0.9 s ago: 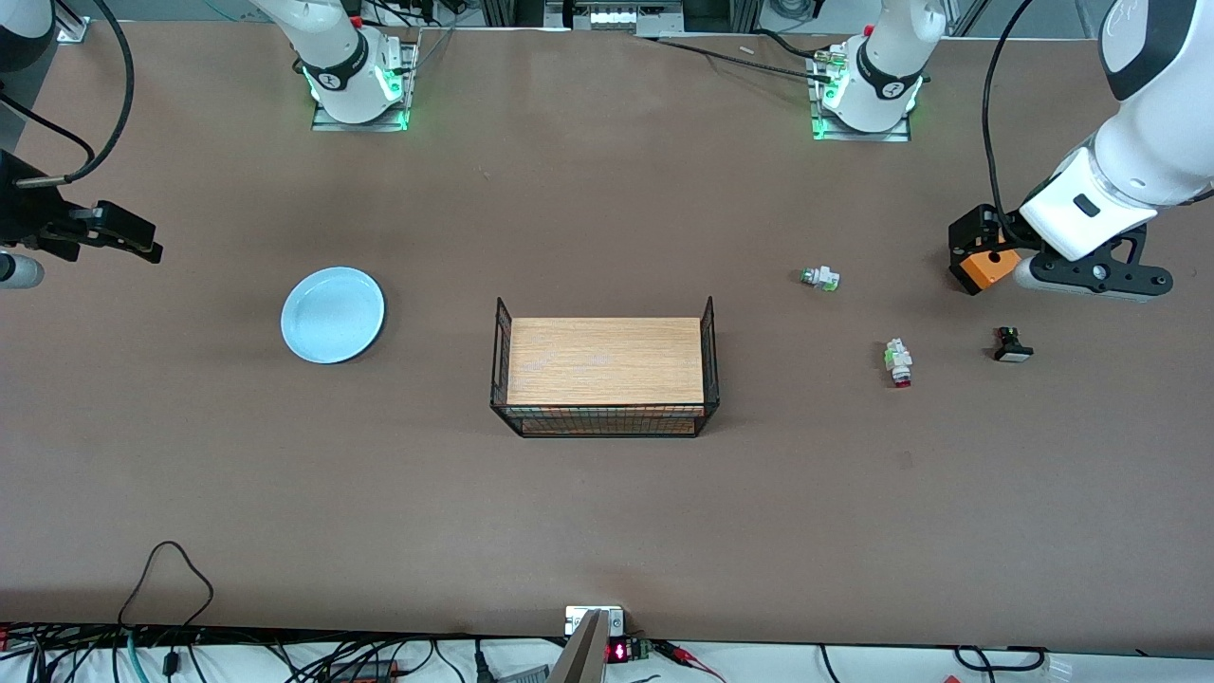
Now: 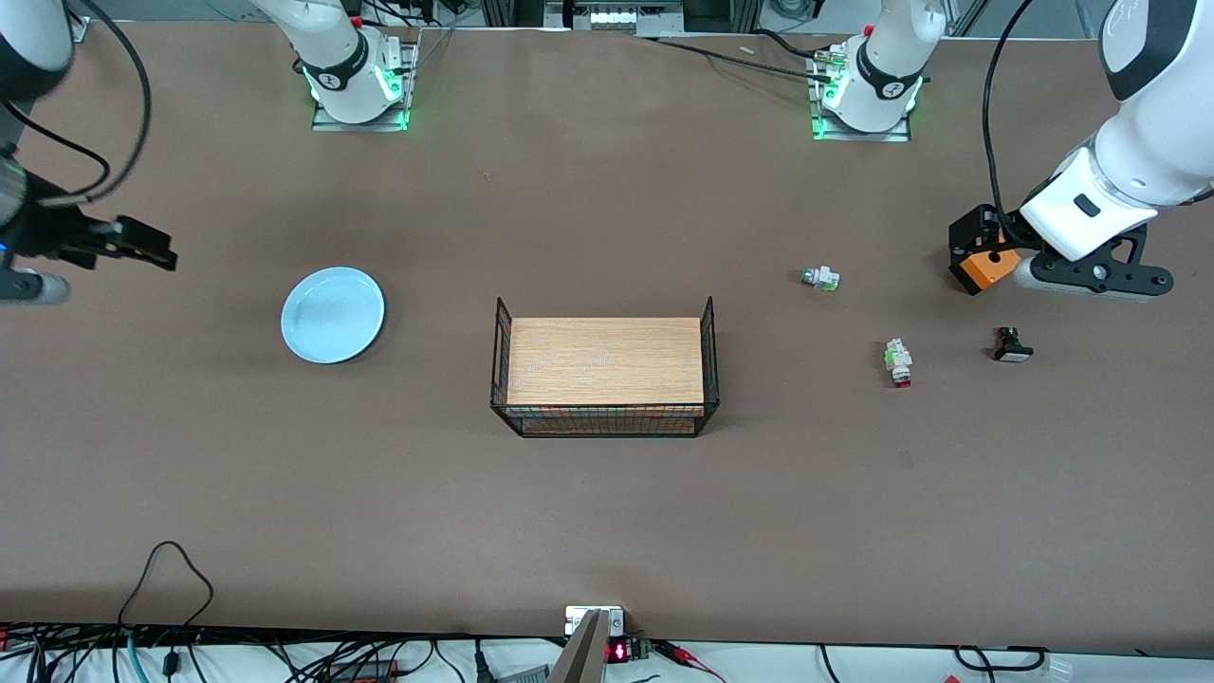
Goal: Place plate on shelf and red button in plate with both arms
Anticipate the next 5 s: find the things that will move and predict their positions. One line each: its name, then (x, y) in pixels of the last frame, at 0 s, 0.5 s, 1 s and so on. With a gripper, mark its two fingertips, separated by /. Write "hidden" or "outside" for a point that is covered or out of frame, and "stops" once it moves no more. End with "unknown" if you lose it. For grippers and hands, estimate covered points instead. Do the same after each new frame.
light blue plate: (332, 315) (332, 315) (332, 315) (332, 315) (332, 315) (337, 311) (322, 303) (309, 297) (381, 290) (498, 301) (550, 320)
robot's left gripper: (955, 259)/(1027, 268) (955, 258)/(1027, 267) (955, 257)/(1027, 266) (955, 257)/(1027, 266) (955, 257)/(1027, 266) (955, 257)/(1027, 266) (955, 257)/(1027, 266) (954, 253)/(1026, 262) (954, 252)/(1026, 261) (942, 273)/(1009, 280) (893, 353)/(946, 357)
robot's right gripper: (100, 264)/(173, 265) (179, 330)/(241, 331) (237, 329)/(289, 331) (260, 318)/(307, 321) (278, 310)/(304, 312) (289, 303)/(291, 303) (263, 293)/(264, 293) (245, 275)/(246, 276) (323, 250)/(325, 251) (457, 245)/(458, 246) (521, 269)/(522, 270)

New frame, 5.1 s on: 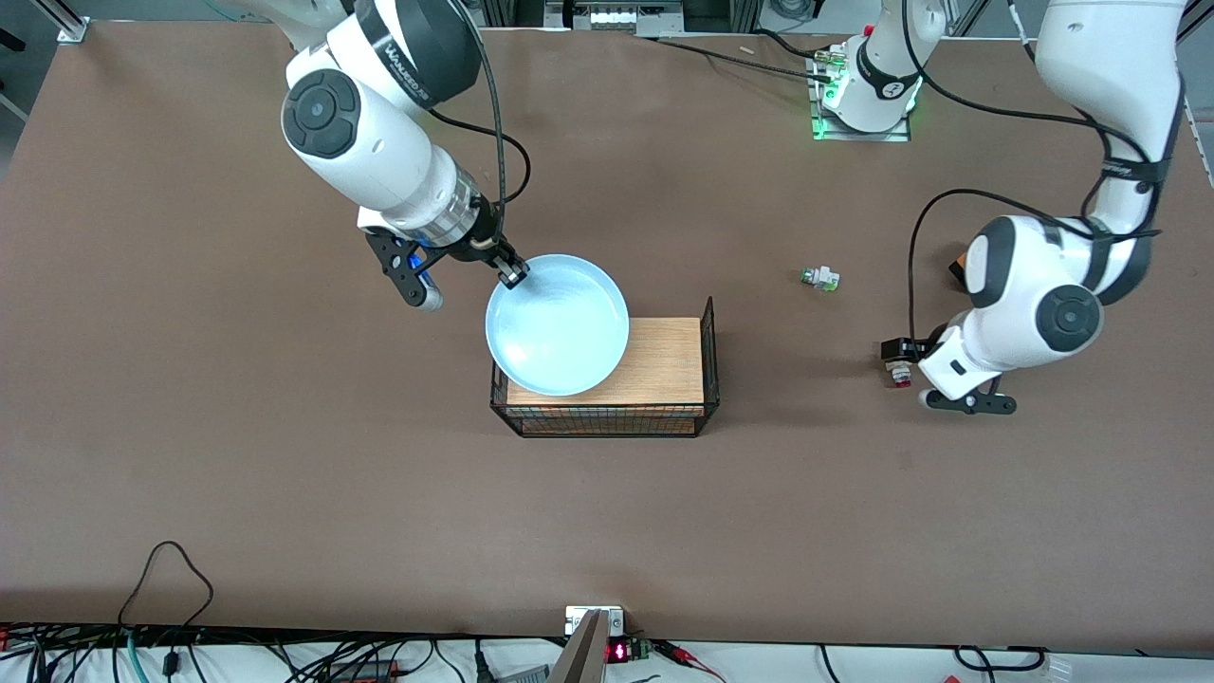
light blue plate: (558, 324) (584, 324) (598, 335) (599, 350) stops
red button with white body: (897, 362) (897, 362) (899, 364) (921, 359) (922, 341) (800, 314) (701, 332) (606, 356) (571, 363) (560, 364) (560, 364)
robot's left gripper: (888, 357)/(940, 361) (867, 356)/(912, 360) (881, 361)/(899, 363) (905, 352)/(924, 354) (912, 328)/(933, 332) (787, 293)/(809, 298) (608, 301)/(628, 304) (584, 342)/(605, 344) (599, 308)/(655, 312) (758, 281)/(824, 278) (890, 269)/(963, 280)
robot's right gripper: (520, 270)/(521, 272) (552, 270)/(553, 271) (563, 283)/(564, 284) (562, 300)/(565, 304) (531, 274)/(564, 307) (365, 269)/(420, 293) (199, 295)/(261, 306) (106, 268)/(176, 273) (108, 249)/(177, 253) stops

